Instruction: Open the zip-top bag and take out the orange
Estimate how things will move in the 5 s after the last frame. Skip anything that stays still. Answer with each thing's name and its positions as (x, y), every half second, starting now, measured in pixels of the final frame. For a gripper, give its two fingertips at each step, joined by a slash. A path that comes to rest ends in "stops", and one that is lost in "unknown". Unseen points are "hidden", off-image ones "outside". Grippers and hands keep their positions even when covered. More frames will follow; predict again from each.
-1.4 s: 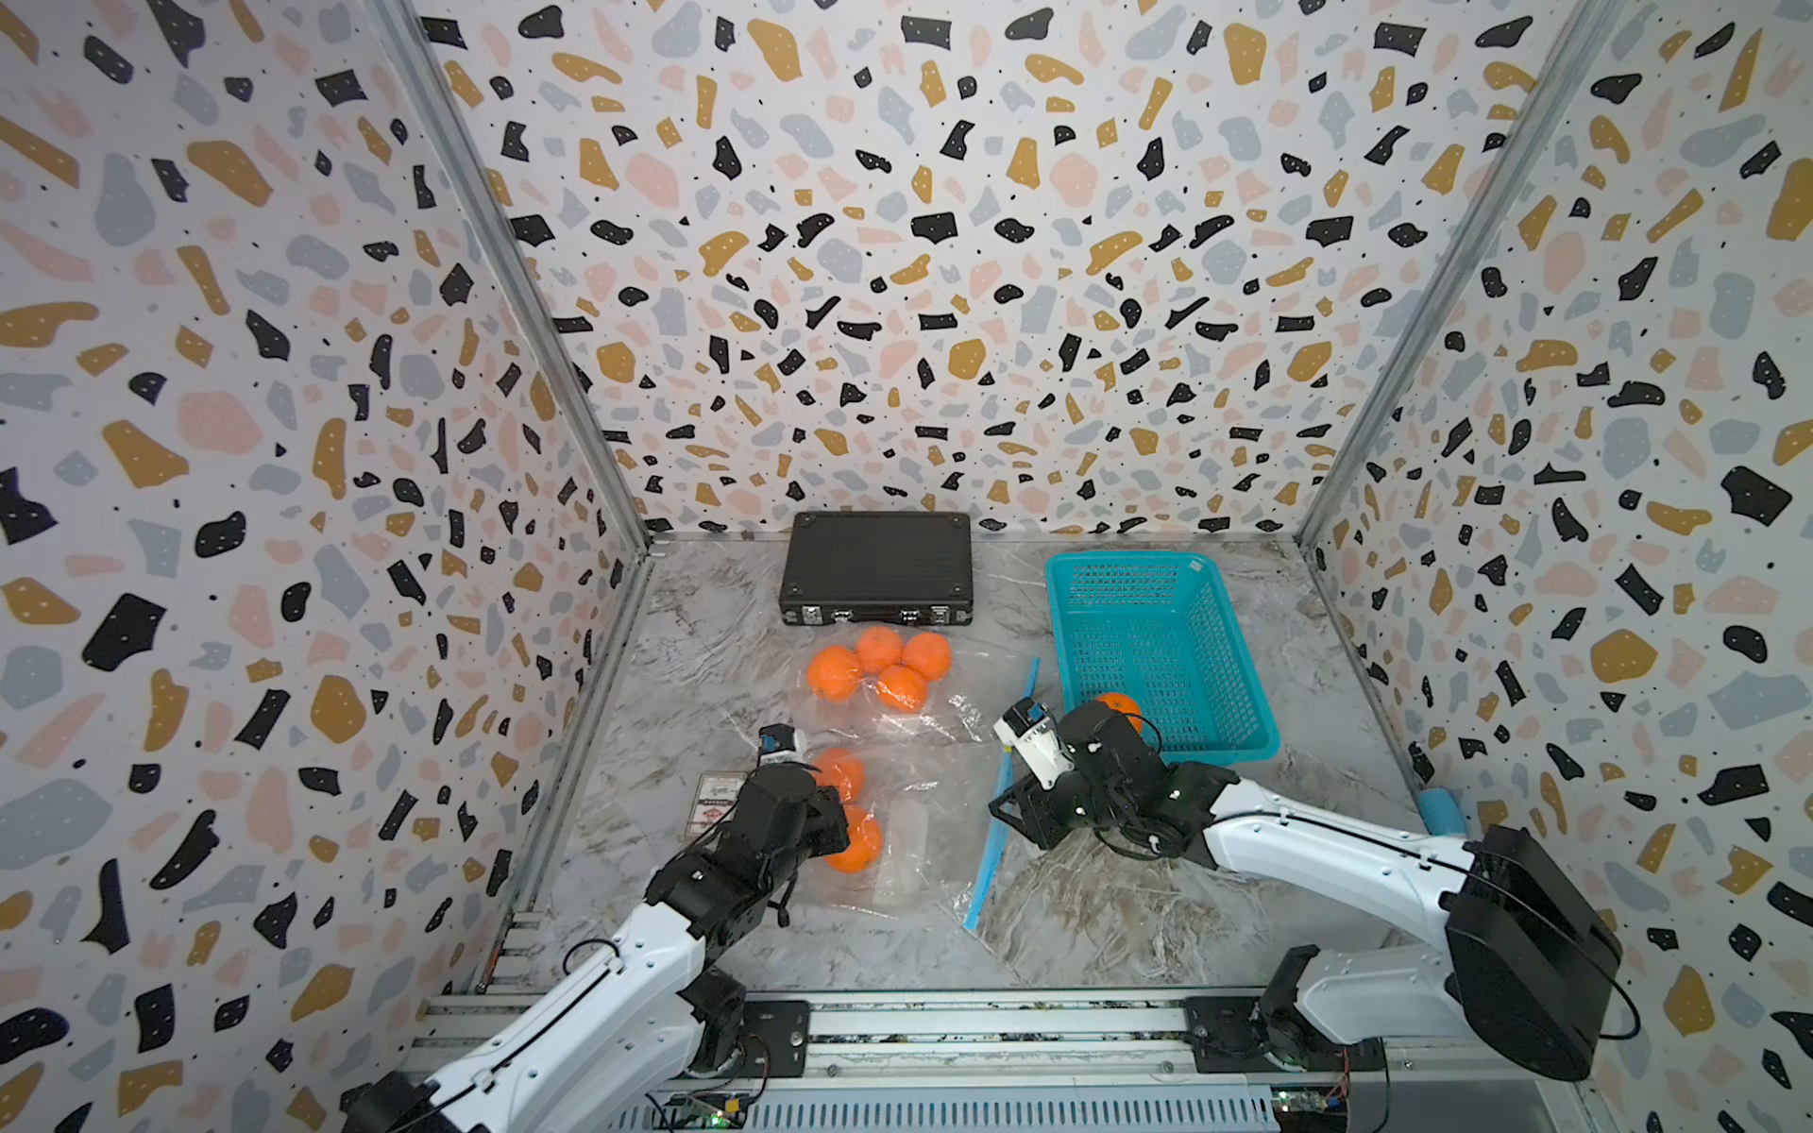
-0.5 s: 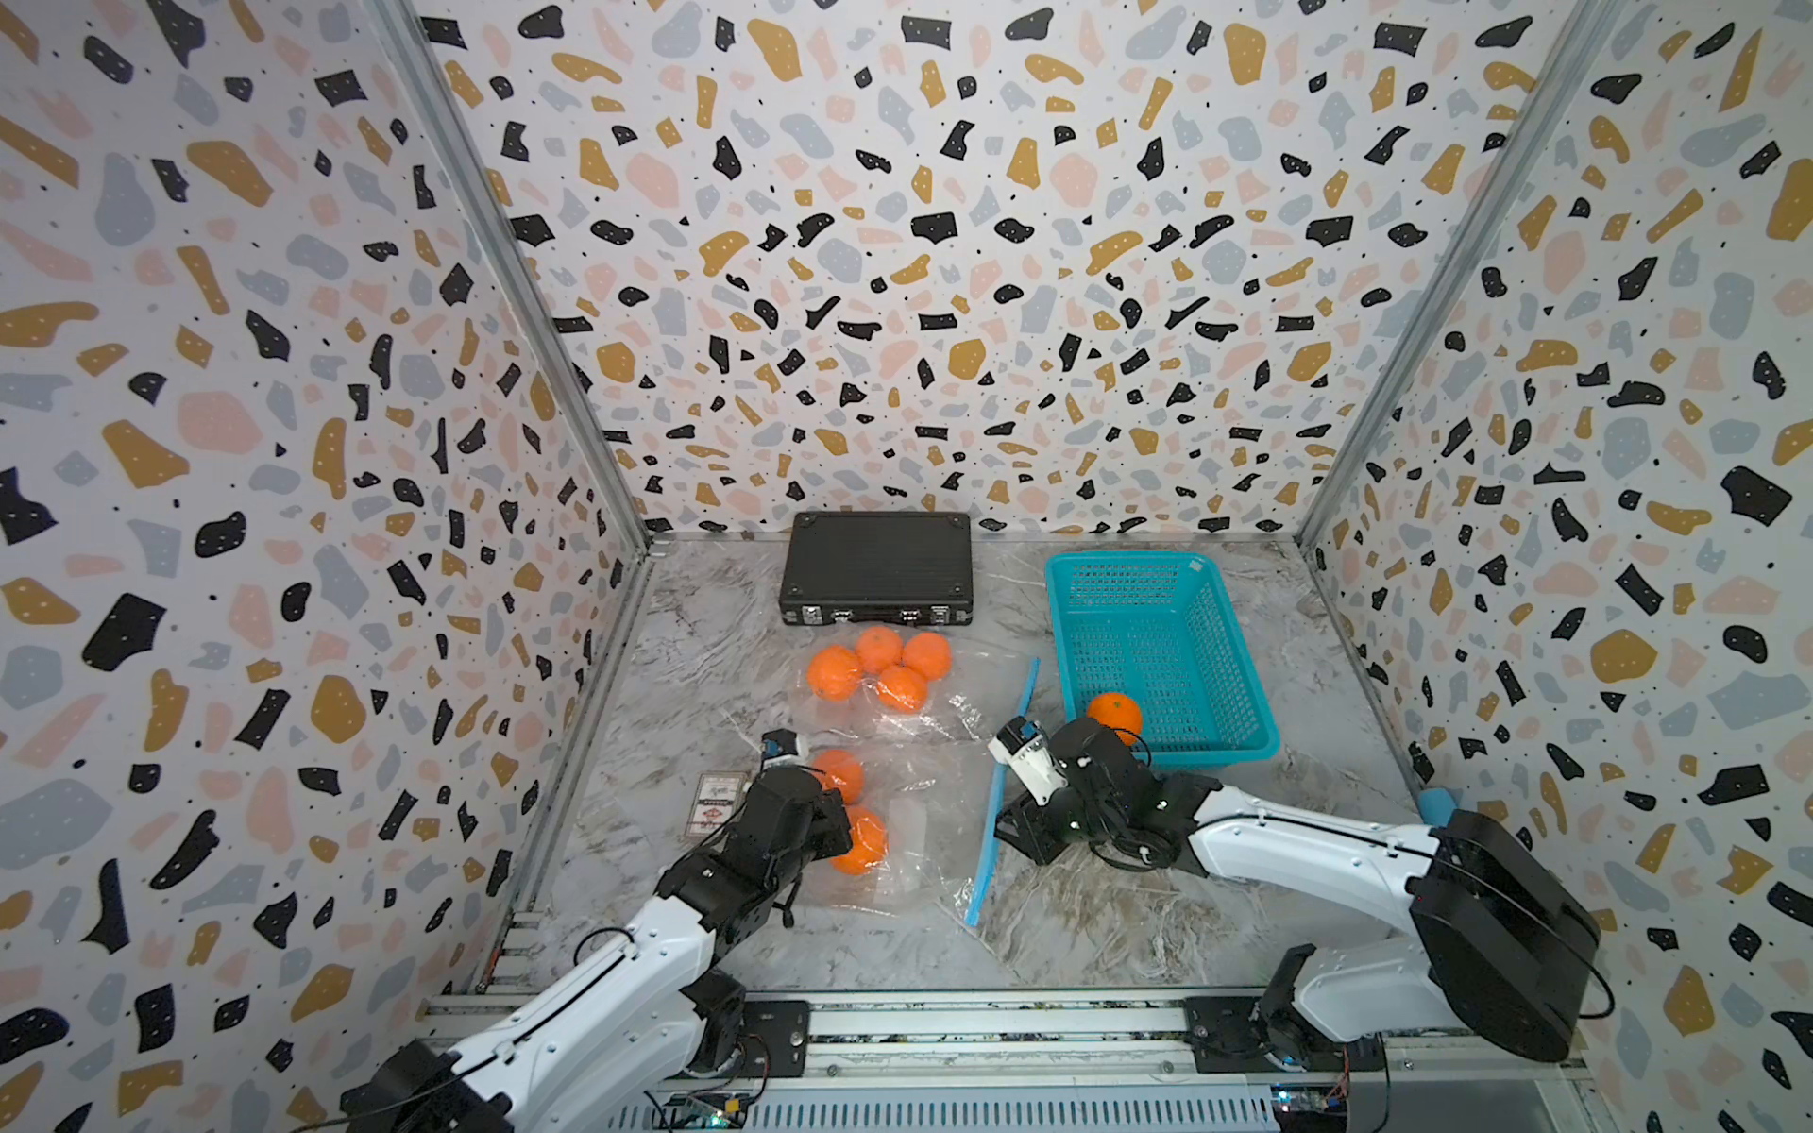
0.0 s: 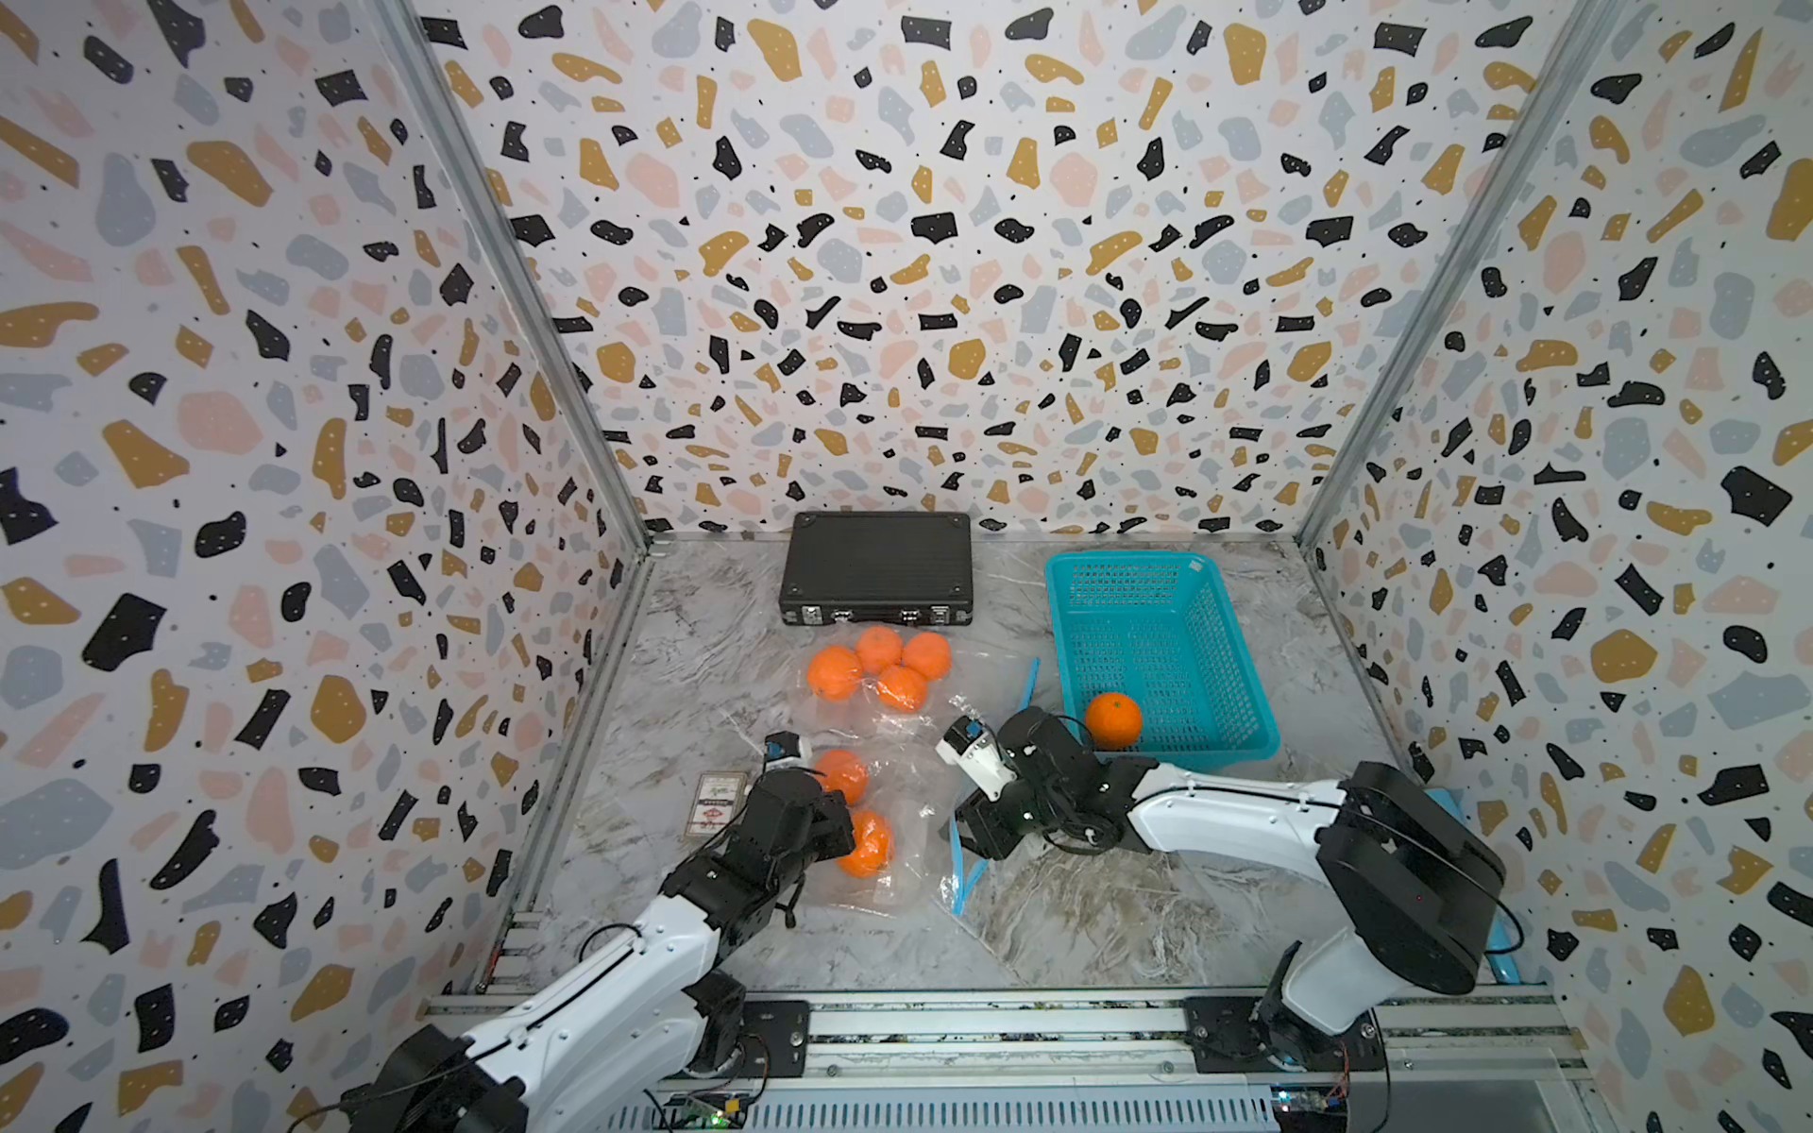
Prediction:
orange: (864, 844) (868, 850) (871, 856) (903, 842) (946, 825) (946, 827) (946, 827) (955, 836) stops
orange: (841, 776) (847, 780) (853, 783) (866, 785) (895, 776) stops
robot's left gripper: (841, 803)/(843, 803) (856, 813)/(858, 812) (854, 815)/(856, 814) (854, 819)/(856, 818) (850, 821)/(866, 819) (856, 824)/(904, 824) (911, 845)/(913, 845) (883, 852)/(907, 855) (865, 858)/(884, 860) (856, 849)/(870, 849) (882, 829)/(931, 835)
robot's right gripper: (941, 834)/(957, 818) (898, 880)/(921, 844) (867, 881)/(891, 844) (904, 867)/(933, 830) (927, 849)/(959, 821) (935, 853)/(970, 821) (936, 852)/(971, 822) (940, 862)/(979, 828) (950, 855)/(995, 817) (950, 847)/(992, 811) (931, 870)/(969, 836)

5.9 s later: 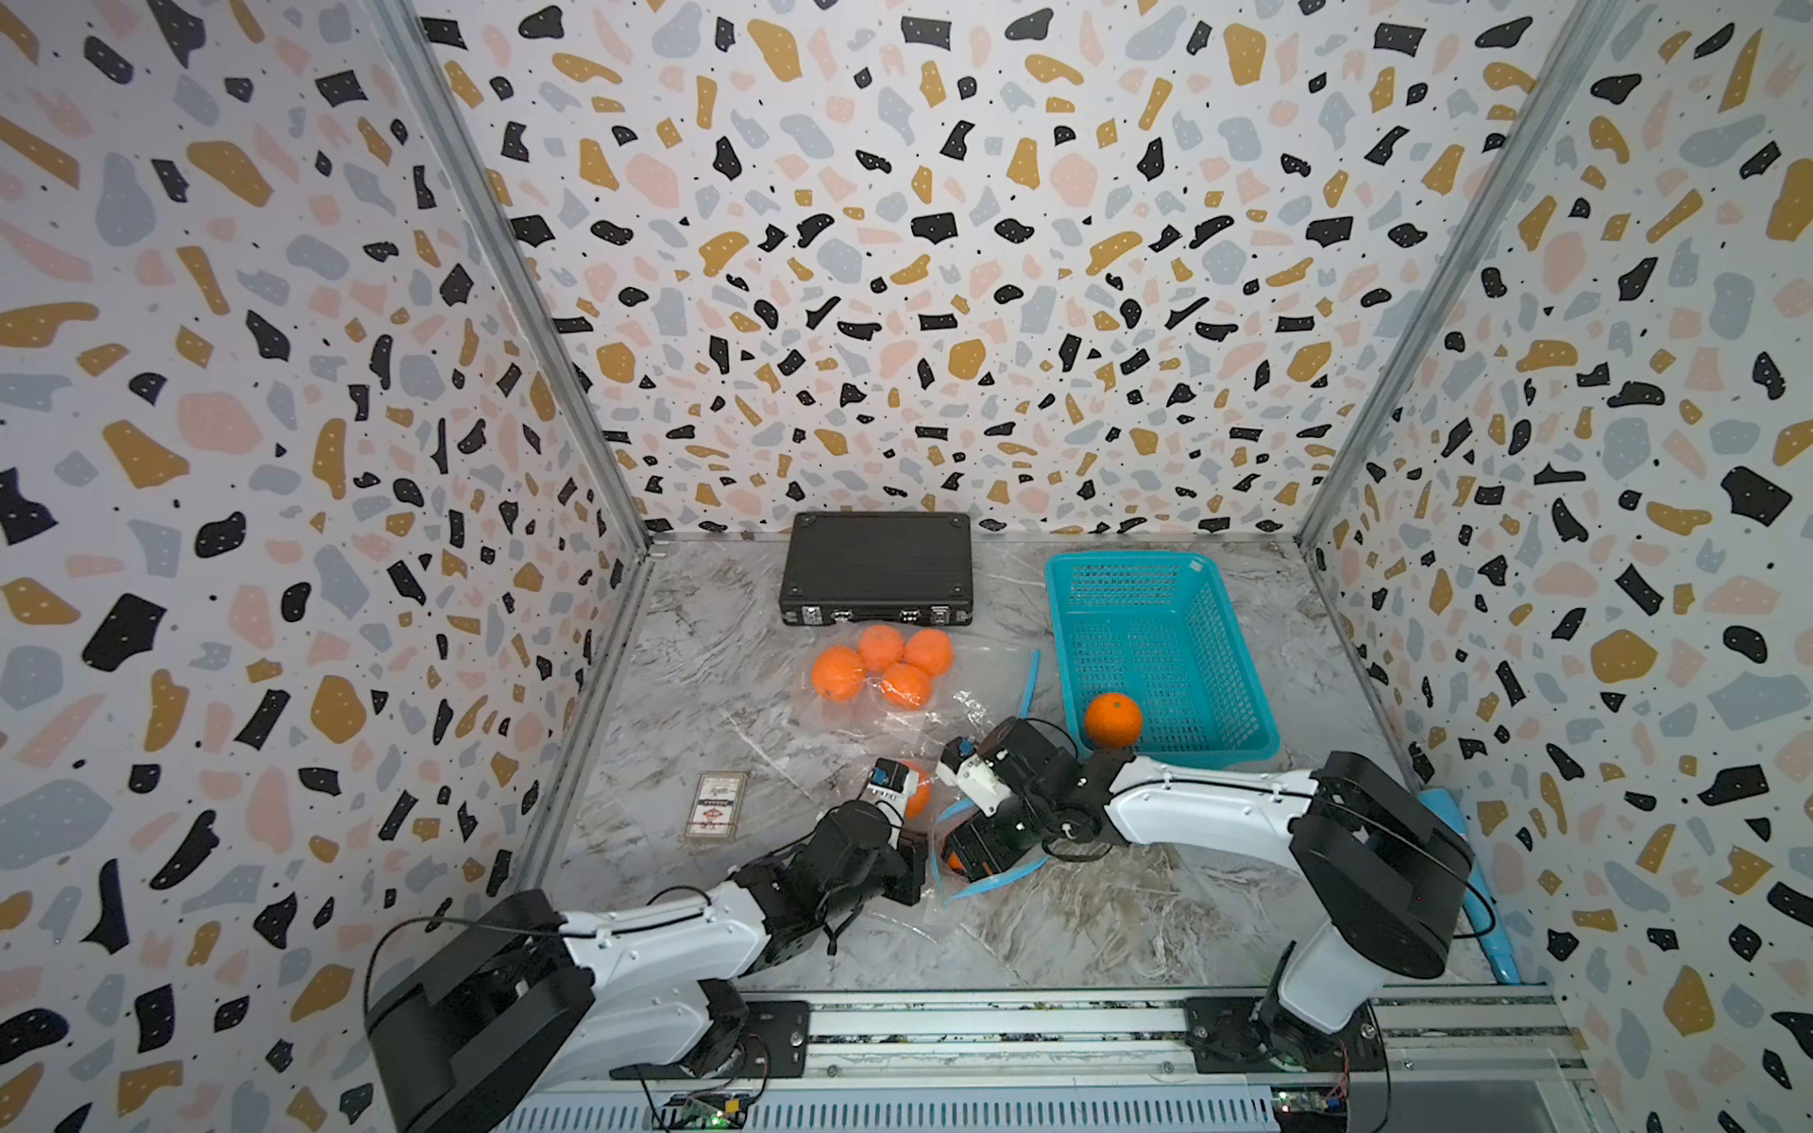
orange: (966, 847) (966, 844) (974, 830) (988, 805) (990, 796) (980, 816) (977, 839) (975, 827) (986, 808) (1058, 765) (1176, 713)
orange: (906, 790) (904, 790) (898, 787) (897, 779) (886, 779) (855, 786) (844, 790) (844, 790) (845, 791) (850, 793) hidden
robot's left gripper: (931, 839)/(932, 839) (915, 842)/(916, 842) (908, 834)/(910, 835) (922, 816)/(924, 817) (894, 824)/(896, 824) (863, 831)/(883, 833) (886, 832)/(927, 838) (884, 825)/(920, 830) (873, 833)/(898, 834) (865, 802)/(914, 804) (965, 759)/(1023, 777)
robot's right gripper: (942, 868)/(982, 835) (956, 868)/(995, 838) (962, 850)/(1001, 823) (992, 824)/(1030, 798) (978, 802)/(1010, 792) (955, 827)/(989, 821) (950, 841)/(996, 828) (951, 841)/(990, 826) (965, 838)/(1004, 820) (1036, 782)/(1077, 771) (1151, 724)/(1198, 734)

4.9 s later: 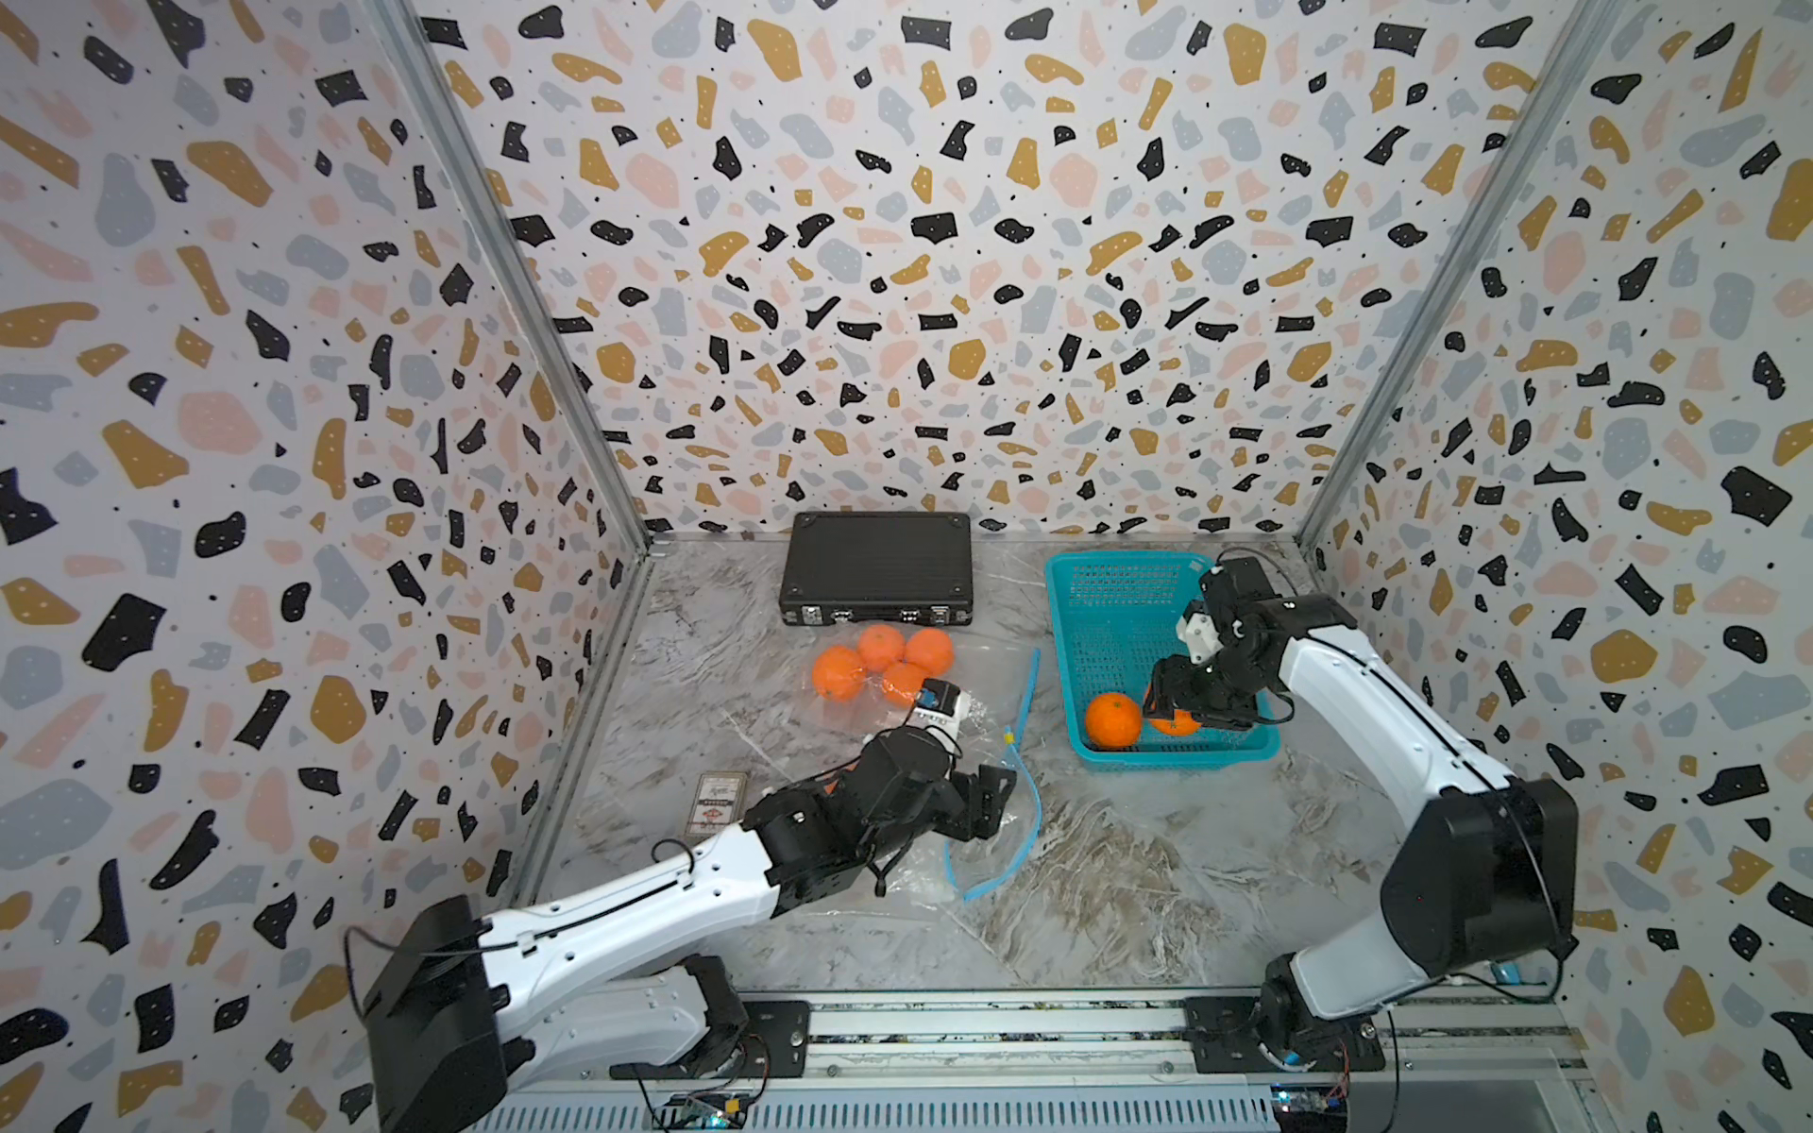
orange: hidden (853, 790) (853, 790) (849, 796) (850, 798) (849, 791) (861, 791) (882, 801) (903, 810) (918, 817) (924, 819)
robot's left gripper: (955, 759)/(1012, 775) (976, 762)/(1033, 782) (973, 772)/(1030, 793) (895, 755)/(950, 764) (788, 766)/(838, 753) (806, 777)/(843, 765) (842, 764)/(848, 762) (868, 788)/(870, 788) (867, 793)/(868, 792) (849, 793)/(850, 792) (825, 787)/(827, 787)
robot's right gripper: (1145, 714)/(1193, 722) (1155, 751)/(1201, 759) (1153, 742)/(1213, 749) (1140, 711)/(1185, 709) (997, 824)/(1021, 809) (954, 816)/(974, 802) (916, 822)/(941, 798) (880, 835)/(909, 795) (876, 837)/(900, 802) (912, 851)/(938, 816) (933, 859)/(965, 820)

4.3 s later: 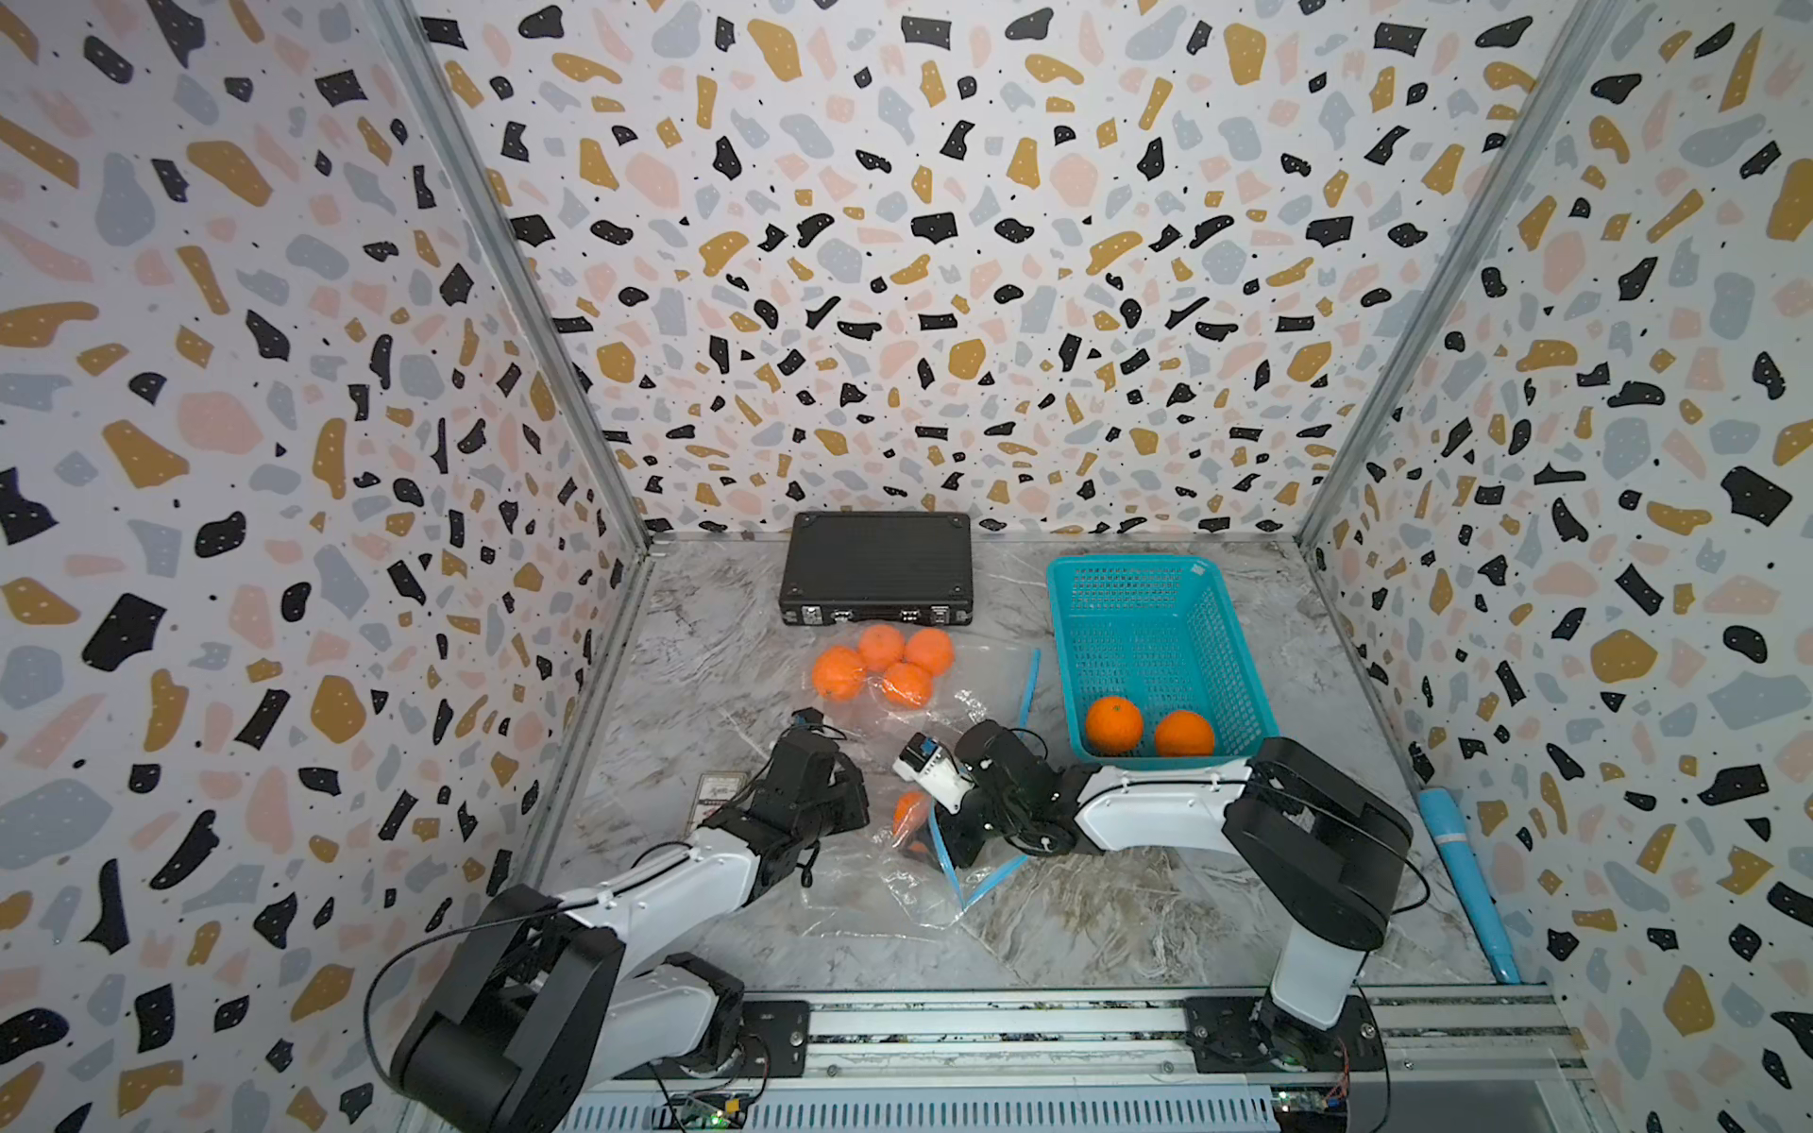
orange: (915, 816) (922, 818) (928, 820) (934, 823) (937, 824) (926, 815) (942, 819) (958, 830) (965, 851) stops
robot's left gripper: (854, 789)/(855, 788) (835, 788)/(837, 787) (841, 781)/(887, 773) (897, 825)/(926, 823) (886, 824)/(888, 824) (881, 832)/(882, 832) (872, 825)/(874, 825) (876, 806)/(878, 806) (863, 806)/(865, 806) (859, 813)/(861, 812) (862, 821)/(863, 820)
robot's right gripper: (901, 849)/(926, 813) (923, 850)/(951, 814) (933, 861)/(966, 822) (920, 858)/(963, 814) (932, 851)/(975, 807) (918, 851)/(958, 803) (932, 845)/(962, 808) (953, 863)/(987, 831) (960, 887)/(1000, 848) (952, 873)/(993, 835) (932, 861)/(966, 829)

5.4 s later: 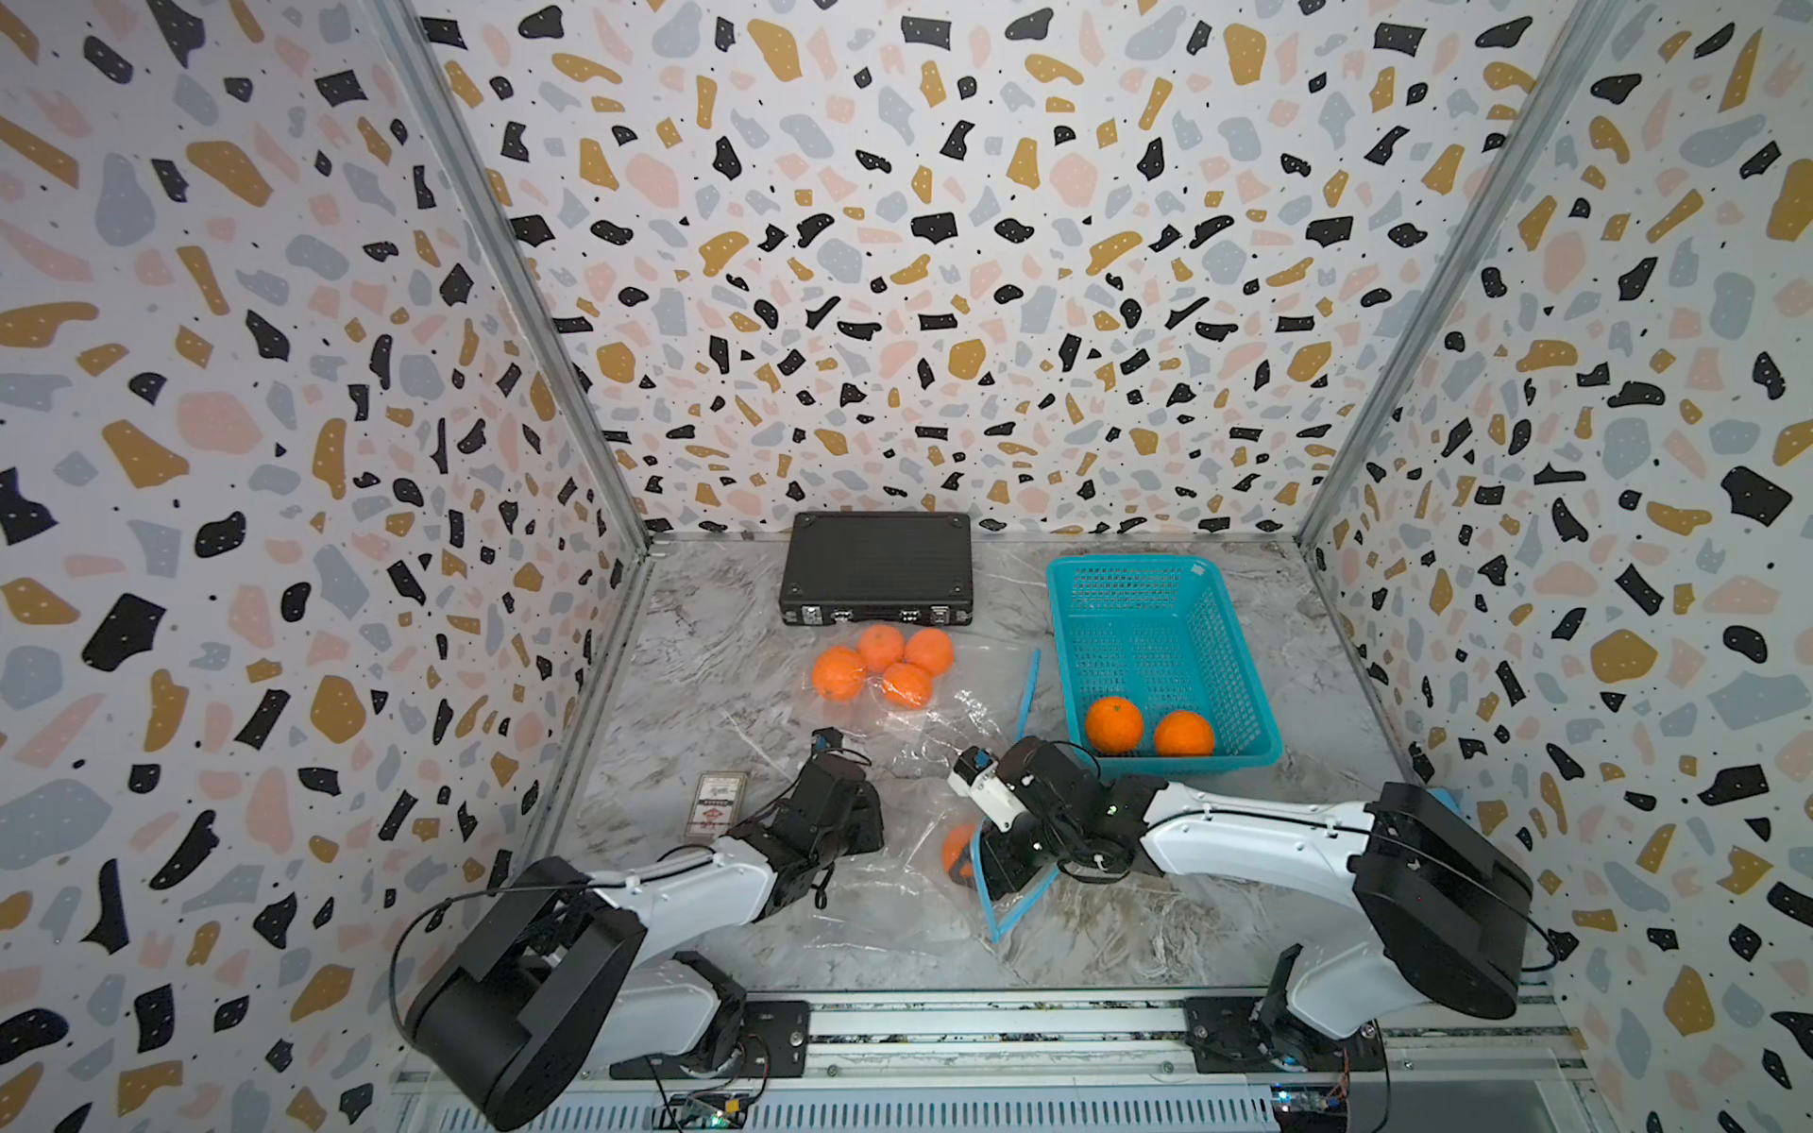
orange: (966, 853) (1027, 781) (1089, 710) (1113, 668) (1100, 675) (1092, 685) hidden (1091, 683) stops
robot's left gripper: (865, 810)/(867, 809) (852, 803)/(854, 802) (822, 773)/(874, 760) (914, 746)/(970, 749) (910, 757)/(967, 760) (891, 765)/(955, 767) (817, 813)/(888, 804) (813, 836)/(864, 827) (822, 816)/(824, 815) (772, 800)/(774, 799) (787, 807)/(789, 806)
robot's right gripper: (954, 875)/(987, 845) (1001, 865)/(1040, 836) (1058, 756)/(1104, 740) (1096, 670)/(1143, 666) (1072, 685)/(1115, 682) (1066, 689)/(1122, 686) (1043, 669)/(1106, 657) (959, 850)/(1015, 812) (983, 849)/(997, 839) (1000, 865)/(1027, 847) (949, 894)/(986, 862)

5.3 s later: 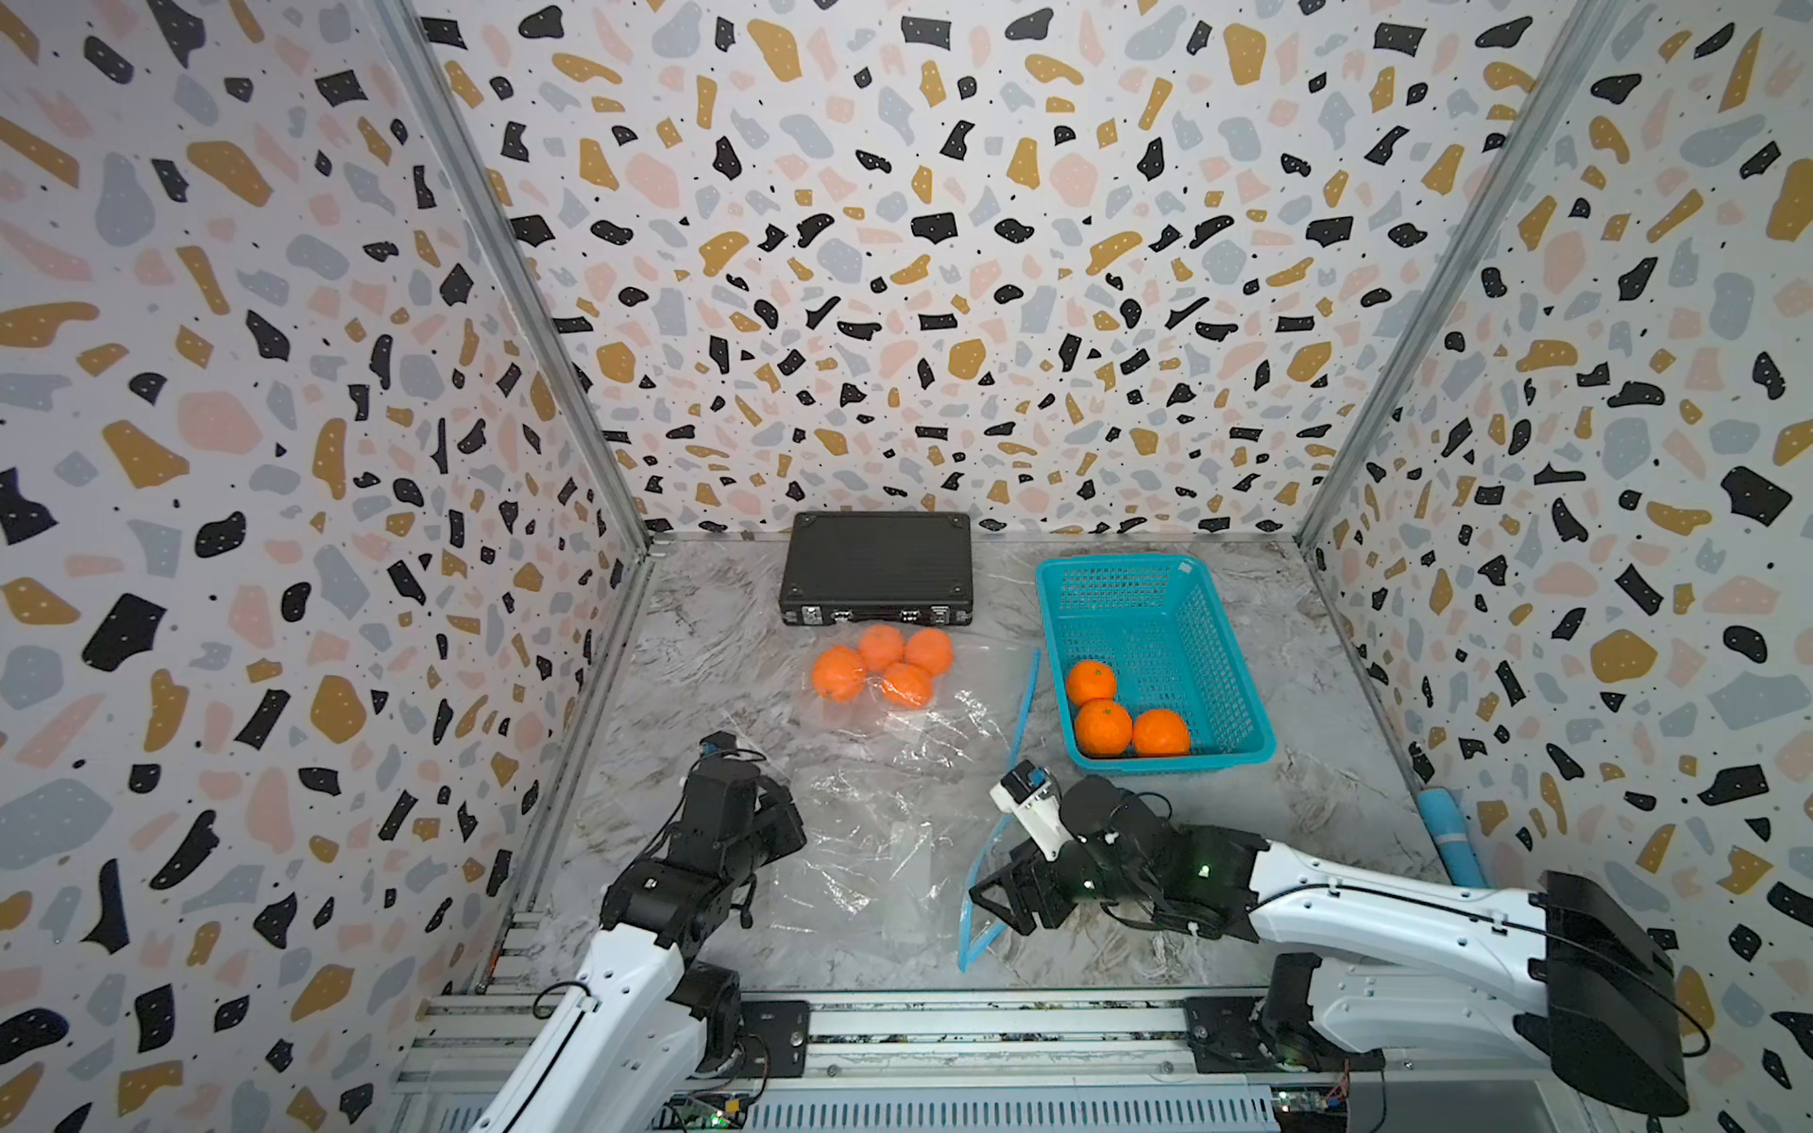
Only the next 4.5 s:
robot's left gripper: (786, 808)/(788, 807) (795, 804)/(797, 803) (762, 793)/(764, 792) (787, 836)/(845, 810) (825, 852)/(886, 836) (802, 843)/(863, 825) (802, 778)/(864, 762) (858, 759)/(909, 749) (853, 783)/(902, 772) (843, 747)/(902, 735)
robot's right gripper: (973, 895)/(1011, 859) (936, 889)/(944, 882) (1005, 885)/(1016, 876) (947, 873)/(983, 842) (952, 841)/(953, 840) (1018, 873)/(1021, 872) (1020, 876)/(1059, 853) (962, 784)/(999, 764) (964, 807)/(995, 791) (960, 787)/(1002, 764)

